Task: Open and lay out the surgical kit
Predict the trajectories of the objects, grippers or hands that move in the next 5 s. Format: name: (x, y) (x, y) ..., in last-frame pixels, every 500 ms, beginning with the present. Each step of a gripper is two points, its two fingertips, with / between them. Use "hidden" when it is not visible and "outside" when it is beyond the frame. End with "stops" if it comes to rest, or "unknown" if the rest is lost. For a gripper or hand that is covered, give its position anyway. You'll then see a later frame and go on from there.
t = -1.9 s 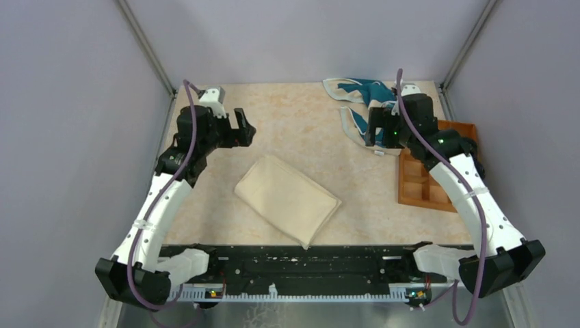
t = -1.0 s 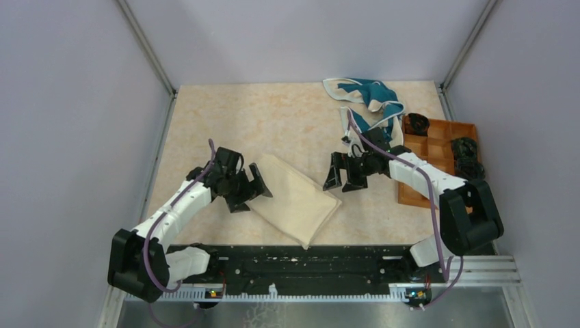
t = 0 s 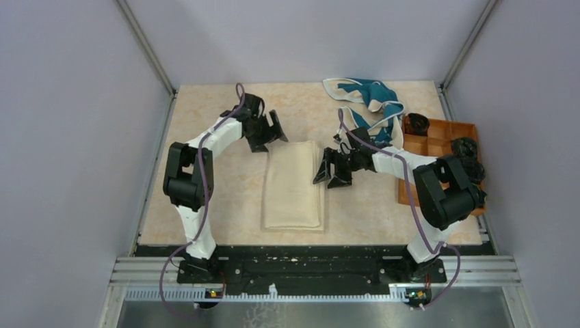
cream cloth wrap: (294, 186) (294, 186) (293, 183) (292, 172) (292, 172) (292, 172) (279, 149) (271, 137) stops
robot's left gripper: (268, 150)/(286, 140) (266, 188)/(288, 186) (259, 193)/(281, 189) (263, 184)/(286, 180) (257, 179)/(278, 167) (257, 181)/(275, 168) (256, 151)/(269, 141) (242, 130)/(261, 121) (281, 141)/(301, 145) (287, 144)/(303, 149) (288, 153)/(298, 156)
robot's right gripper: (314, 182)/(327, 186) (318, 186)/(334, 190) (301, 168)/(310, 173) (283, 128)/(301, 133) (318, 154)/(336, 162) (322, 171)/(337, 178) (302, 166)/(313, 171) (284, 150)/(301, 159) (322, 154)/(340, 160) (340, 164)/(357, 172) (341, 162)/(358, 170)

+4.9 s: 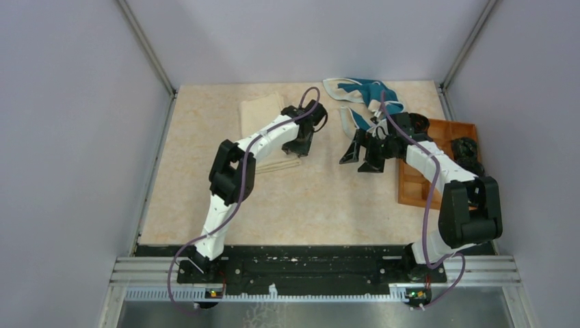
cream cloth wrap: (269, 135) (269, 135) (269, 135) (269, 135) (268, 137) (254, 139) (241, 140) (241, 140) (242, 140) (247, 140) (269, 140)
robot's left gripper: (288, 153)/(299, 155) (284, 153)/(298, 157) (283, 153)/(296, 156) (286, 156)/(295, 158) (273, 148)/(273, 148) (160, 176)/(177, 162) (221, 171)/(237, 157) (240, 172)/(249, 164) (250, 166)/(251, 165) (300, 128)/(300, 128) (331, 136)/(346, 133)
robot's right gripper: (341, 162)/(358, 170) (341, 163)/(357, 170) (341, 165)/(357, 173) (341, 165)/(357, 173) (341, 165)/(357, 173) (340, 166)/(356, 173) (339, 167)/(355, 174) (339, 167)/(355, 174) (339, 167)/(355, 174) (344, 165)/(362, 172) (356, 157)/(376, 164)

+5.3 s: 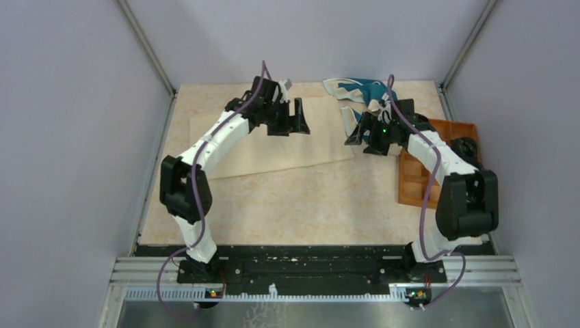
cream cloth wrap: (269, 140) (269, 140) (269, 140) (269, 140) (269, 139) (269, 139) (269, 140) (269, 140) (269, 140) (270, 142) (276, 151)
robot's left gripper: (290, 134)/(309, 132) (264, 147)/(284, 142) (264, 160)/(284, 155) (265, 158)/(285, 152) (264, 158)/(284, 152) (263, 158)/(283, 152) (252, 150)/(273, 143) (245, 141)/(264, 130) (242, 138)/(260, 126) (236, 135)/(254, 123) (224, 148)/(243, 137)
robot's right gripper: (346, 143)/(364, 151) (334, 99)/(344, 105) (328, 104)/(335, 108) (326, 98)/(332, 102) (326, 98)/(326, 98) (321, 91)/(321, 91) (315, 105)/(315, 105) (318, 133)/(318, 133) (320, 148)/(320, 148) (327, 168)/(327, 168) (343, 209)/(344, 209)

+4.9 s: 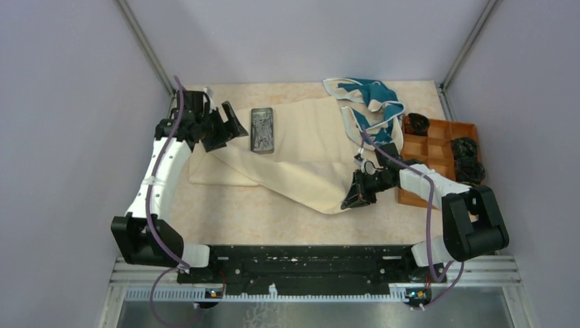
cream cloth wrap: (276, 151) (276, 150) (275, 150) (275, 153) (275, 158) (277, 173) (279, 179) (279, 179) (278, 175) (274, 167) (272, 164)
metal instrument tray: (262, 130) (262, 130) (262, 130) (262, 130) (262, 130) (262, 130) (262, 130) (262, 130) (260, 126) (258, 119) (256, 116)
thin metal surgical instrument: (262, 130) (262, 130) (262, 130) (262, 130) (262, 130) (262, 130) (262, 130) (262, 130) (260, 126) (258, 119) (256, 116)
robot's left gripper: (226, 144)/(246, 133) (207, 163)/(217, 149) (216, 151)/(222, 138) (214, 152)/(214, 152) (199, 190)/(199, 190) (183, 219)/(191, 192) (208, 173)/(224, 155) (218, 141)/(232, 130) (212, 143)/(223, 130) (205, 125)/(216, 112) (213, 136)/(230, 123)
robot's right gripper: (342, 207)/(342, 207) (342, 192)/(342, 192) (341, 191)/(341, 192) (344, 190)/(344, 190) (359, 202)/(359, 203) (371, 200)/(387, 202) (338, 166)/(355, 168) (317, 138)/(332, 140) (311, 129)/(327, 132) (303, 115)/(319, 118) (300, 126)/(319, 131)

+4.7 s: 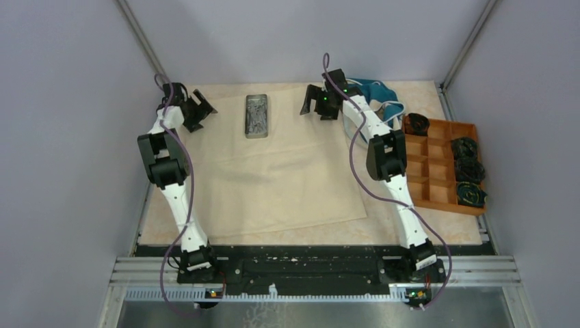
metal instrument tray: (256, 116) (256, 116) (256, 116) (256, 116) (256, 116) (256, 116) (256, 116) (256, 116) (256, 116) (256, 116) (246, 130)
thin metal surgical instrument: (256, 116) (256, 116) (256, 116) (256, 116) (256, 116) (256, 116) (256, 116) (256, 116) (256, 116) (256, 116) (246, 130)
robot's left gripper: (203, 126)/(216, 112) (215, 140)/(235, 129) (217, 205)/(234, 187) (219, 190)/(236, 173) (216, 212)/(232, 192) (245, 186)/(259, 170) (228, 137)/(245, 127) (239, 117)/(251, 114) (243, 116)/(251, 115) (246, 115)/(246, 115) (240, 125)/(240, 125)
robot's right gripper: (300, 115)/(319, 120) (294, 146)/(313, 150) (308, 177)/(326, 181) (311, 181)/(329, 183) (334, 205)/(356, 208) (323, 192)/(342, 197) (333, 167)/(354, 169) (349, 158)/(370, 159) (359, 152)/(381, 155) (360, 153)/(381, 156) (354, 157)/(373, 160)

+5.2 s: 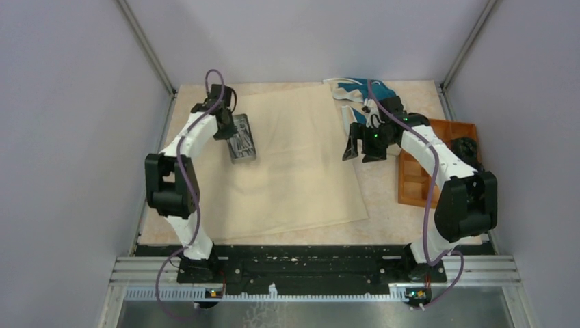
metal instrument tray: (239, 139) (228, 190) (222, 200) stops
thin metal surgical instrument: (239, 139) (228, 190) (222, 200) (220, 201) (220, 201) (220, 201) (220, 201) (220, 201) (222, 198) (232, 181) (256, 164)
robot's left gripper: (227, 138)/(227, 138) (214, 192)/(214, 192) (207, 205)/(207, 205) (204, 201)/(211, 193) (213, 200)/(219, 194) (216, 203)/(220, 197) (216, 202)/(218, 199) (216, 201)/(216, 200) (213, 194)/(213, 194) (225, 172)/(226, 172) (259, 161)/(259, 160)
robot's right gripper: (344, 159)/(362, 161) (330, 168)/(347, 168) (328, 172)/(345, 172) (328, 172)/(345, 172) (328, 172)/(345, 172) (328, 172)/(345, 171) (328, 171)/(345, 171) (328, 171)/(346, 171) (328, 171)/(346, 171) (325, 171)/(343, 169) (305, 191)/(308, 164)

